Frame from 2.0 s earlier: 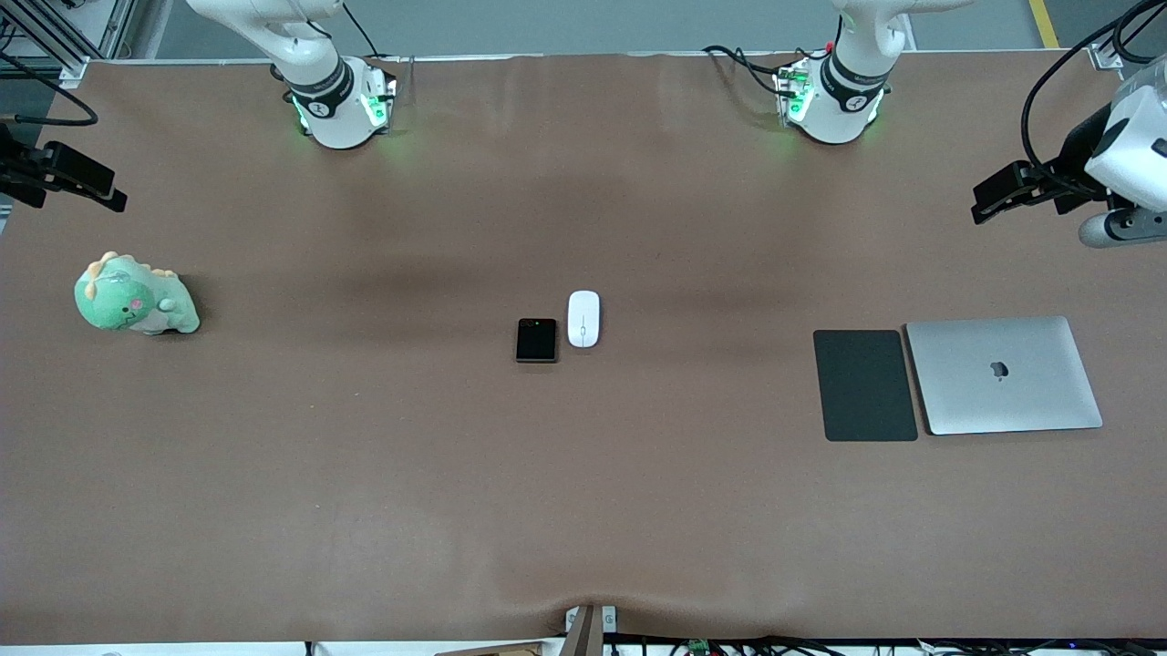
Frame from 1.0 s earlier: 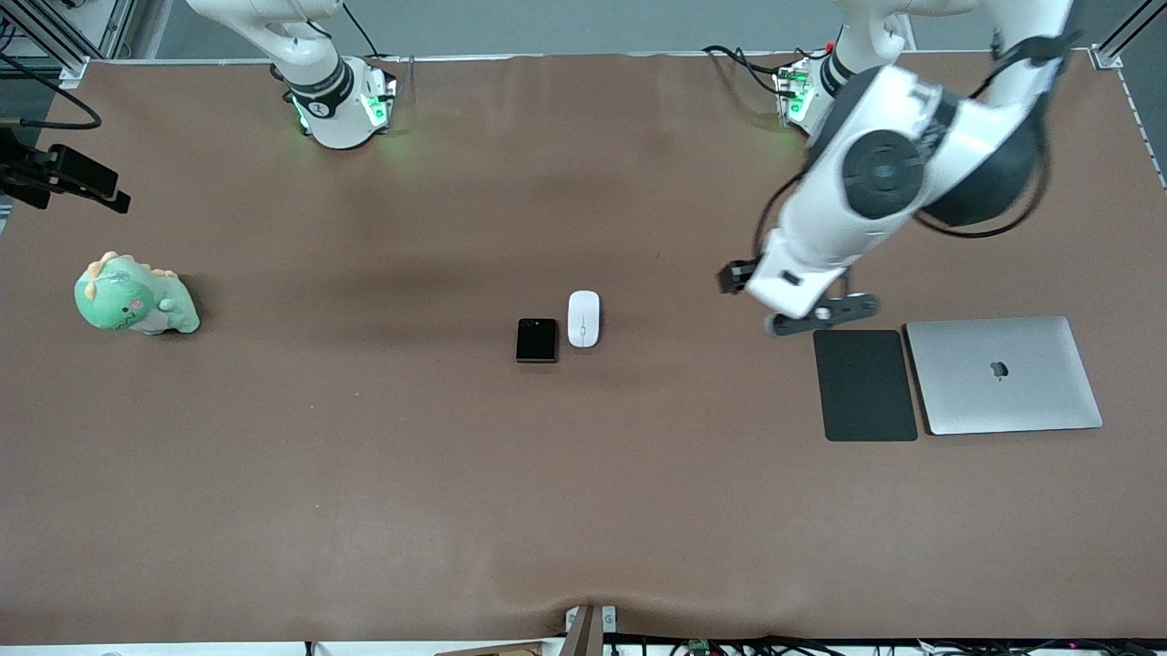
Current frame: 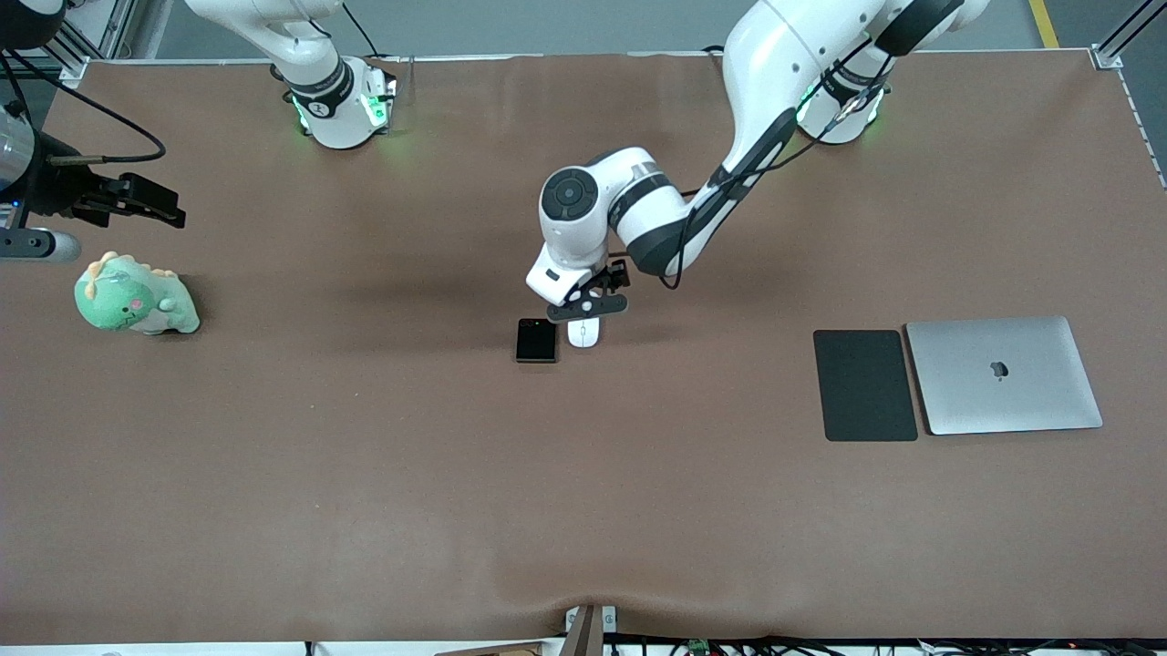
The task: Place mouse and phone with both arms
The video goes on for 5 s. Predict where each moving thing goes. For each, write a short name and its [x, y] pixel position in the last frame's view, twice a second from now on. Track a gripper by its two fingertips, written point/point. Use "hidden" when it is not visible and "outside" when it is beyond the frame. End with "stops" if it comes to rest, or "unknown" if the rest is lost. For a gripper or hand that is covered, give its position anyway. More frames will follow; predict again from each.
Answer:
white computer mouse: [583, 319] [583, 319] [584, 319] [596, 338] [659, 365] [740, 380] [809, 386] [866, 390] stops
robot's left gripper: [561, 298]/[609, 291] [559, 316]/[604, 311] [564, 317]/[605, 314] [571, 328]/[600, 326] [624, 367]/[657, 366] [753, 382]/[787, 380] [849, 387]/[882, 387] [848, 386]/[879, 388] [850, 387]/[886, 389] [859, 393]/[908, 396] [943, 401]/[1009, 399]
robot's right gripper: [112, 220]/[181, 220] [141, 217]/[209, 221] [184, 215]/[246, 226] [252, 233]/[308, 251] [369, 306]/[420, 319] [461, 335]/[511, 340] [511, 344]/[558, 342] [508, 354]/[555, 350] stops

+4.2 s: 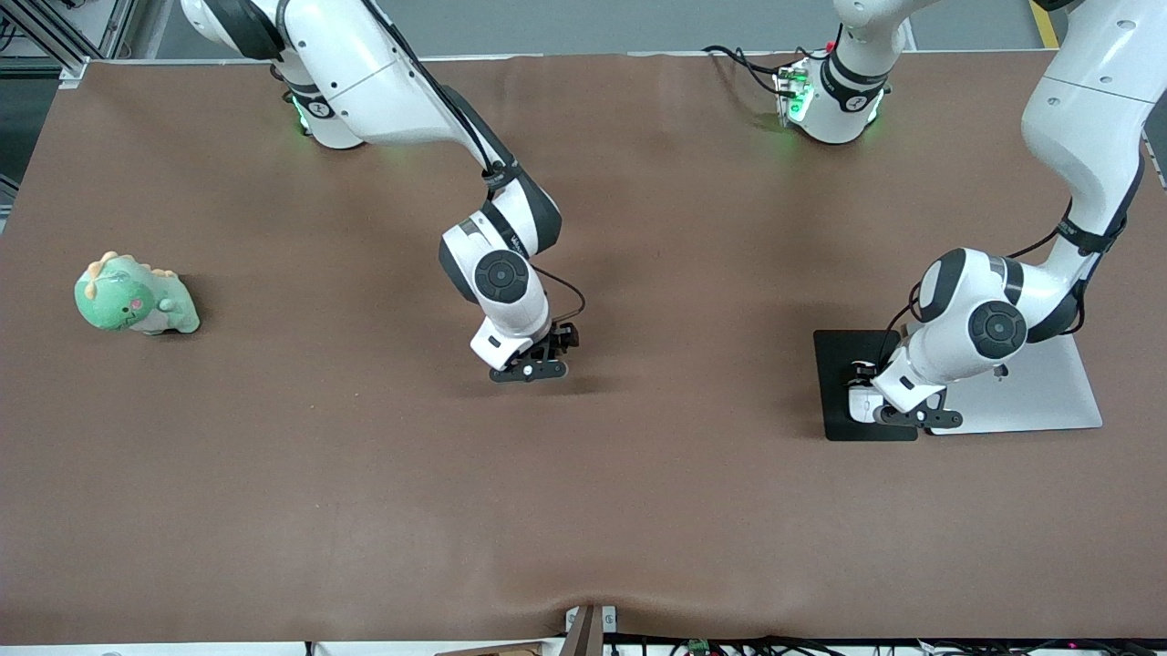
small black phone: [536, 341] [536, 341] [536, 341] [536, 341] [536, 341] [536, 341] [535, 344] [494, 363] [407, 366] [305, 354] [266, 350]
robot's left gripper: [849, 386]/[894, 388] [887, 400]/[942, 402] [958, 382]/[1030, 379] [975, 333]/[1053, 328] [984, 267]/[1064, 261] [955, 224]/[1033, 219] [955, 213]/[1032, 206] stops
robot's right gripper: [516, 352]/[562, 348] [515, 352]/[561, 348] [513, 354]/[560, 349] [513, 352]/[559, 353] [512, 352]/[558, 355] [511, 351]/[556, 356] [510, 352]/[554, 357] [488, 370]/[526, 377] [368, 389]/[409, 394] [276, 369]/[317, 374] [208, 357]/[247, 360]

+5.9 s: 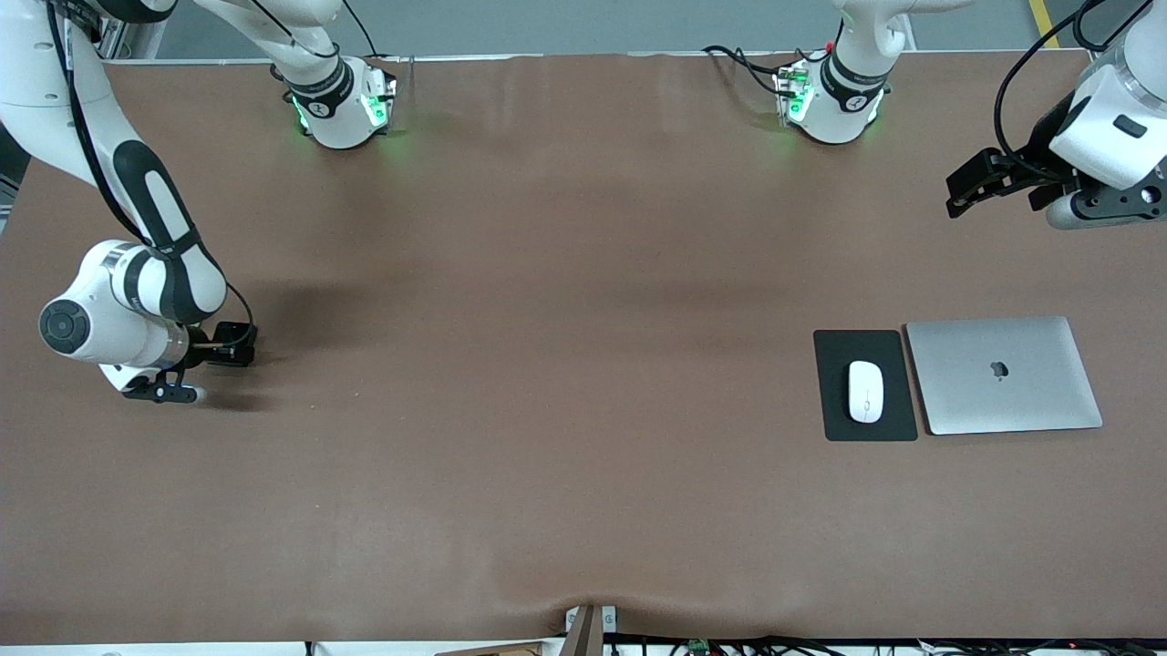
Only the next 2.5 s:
robot's right gripper: [210, 353]/[247, 356] [180, 361]/[227, 364] [103, 331]/[165, 331] [73, 246]/[143, 250] [65, 226]/[137, 229] unknown

